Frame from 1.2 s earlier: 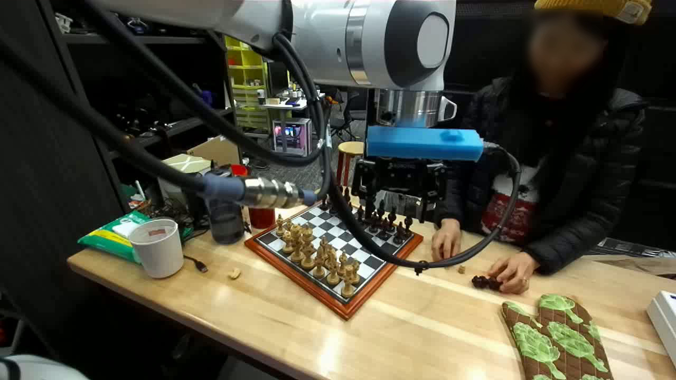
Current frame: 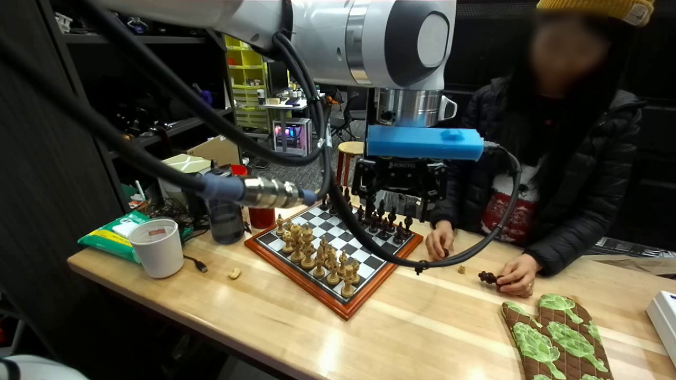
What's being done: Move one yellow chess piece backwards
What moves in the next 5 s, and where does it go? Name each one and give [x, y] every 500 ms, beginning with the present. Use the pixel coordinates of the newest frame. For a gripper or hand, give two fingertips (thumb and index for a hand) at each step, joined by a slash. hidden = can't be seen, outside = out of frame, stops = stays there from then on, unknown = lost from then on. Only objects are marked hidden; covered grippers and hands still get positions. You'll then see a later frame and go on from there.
large dark chess piece: [494, 280] [503, 247] [514, 221] [520, 217] [524, 206] [534, 195] [546, 193] [546, 209] [519, 252] [497, 280] [496, 282]
dark chess pawn: [445, 253] hidden hidden hidden [510, 203] [515, 198] [513, 202] [499, 211] [468, 236] [449, 258] [448, 261]
hand on the left: [451, 251]/[443, 258] [474, 229]/[472, 235] [494, 208]/[497, 215] [501, 207]/[505, 216] [515, 199]/[512, 214] [518, 192]/[523, 207] [515, 196]/[523, 210] [503, 206]/[507, 219] [474, 231]/[469, 242] [465, 251]/[459, 258] [486, 248]/[489, 256]
hand on the right: [499, 274]/[497, 283] [509, 241]/[505, 250] [518, 216]/[513, 226] [524, 213]/[519, 224] [529, 203]/[524, 211] [537, 187]/[531, 195] [548, 182]/[535, 193] [550, 202]/[531, 211] [519, 246]/[508, 257] [499, 268]/[493, 283] [510, 257]/[498, 273]
gripper: [419, 222]/[370, 219] [417, 224]/[368, 220] [409, 226]/[362, 222] [404, 232]/[360, 226] [405, 234]/[361, 228] [399, 240]/[357, 234] [394, 246]/[356, 237] [391, 256]/[354, 244] [390, 259]/[353, 246] [384, 265]/[350, 251] [383, 270]/[349, 255]

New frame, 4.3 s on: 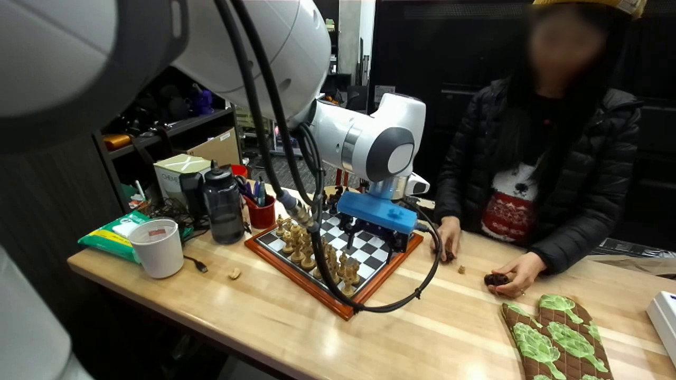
yellow chess pawn: [354, 272] [354, 272] [354, 272] [354, 272] [357, 273] [360, 263] [367, 254] [372, 249] [373, 251] stops
hand on the left: [455, 252]/[445, 260] [476, 250]/[475, 257] [497, 247]/[505, 254] [514, 245]/[529, 252] [514, 244]/[530, 251] [514, 244]/[530, 251] [514, 244]/[530, 251] [513, 222]/[523, 234] [503, 125]/[492, 151] [496, 134]/[480, 142] [493, 246]/[474, 250]
hand on the right: [493, 272]/[490, 288] [505, 262]/[495, 278] [516, 252]/[501, 268] [525, 244]/[505, 260] [525, 243]/[505, 259] [525, 243]/[505, 259] [525, 243]/[505, 259] [525, 243]/[505, 259] outside outside [521, 239]/[504, 240]
gripper: [387, 262]/[351, 249] [383, 268]/[349, 252] [383, 274]/[349, 258] [377, 278]/[351, 266] [364, 276]/[355, 272] [363, 266]/[354, 263] [372, 254]/[363, 251] [376, 250]/[368, 248] [379, 253]/[370, 251] [378, 257]/[369, 255] [386, 256]/[362, 251]

